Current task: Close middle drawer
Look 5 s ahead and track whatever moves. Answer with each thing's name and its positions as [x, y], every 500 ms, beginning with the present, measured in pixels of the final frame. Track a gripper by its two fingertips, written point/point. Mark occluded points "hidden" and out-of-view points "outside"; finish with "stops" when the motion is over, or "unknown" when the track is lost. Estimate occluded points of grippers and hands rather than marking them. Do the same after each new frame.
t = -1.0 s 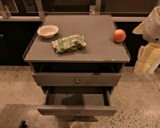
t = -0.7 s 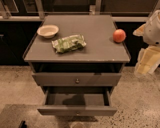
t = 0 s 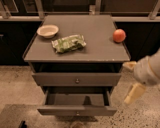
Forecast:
gray drawer with metal knob: [77, 102] [77, 102] [77, 102] [77, 102] [77, 102] [77, 102] [77, 102] [77, 102] [77, 102] [77, 100] [78, 96]
robot gripper with tan fingers: [124, 65]/[126, 104] [118, 82]/[118, 108] [112, 98]/[110, 112] [112, 103]/[111, 107] [114, 105]/[114, 107] [114, 108]/[114, 110] [111, 110]/[111, 112] [107, 112]/[107, 114] [104, 113]/[104, 114] [103, 112]/[102, 114] [100, 106]/[100, 107]

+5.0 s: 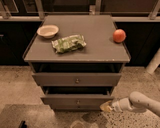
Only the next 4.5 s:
gray drawer with metal knob: [78, 96] [78, 96] [78, 96] [78, 94] [78, 92] stops
robot gripper with tan fingers: [100, 106]/[100, 107] [101, 105]/[101, 106] [100, 102]/[100, 104] [101, 98]/[101, 100] [100, 95]/[100, 96] [101, 95]/[101, 97] [104, 98]/[105, 99] [106, 100]/[106, 102] [108, 102]/[106, 104] [110, 99]/[103, 107]

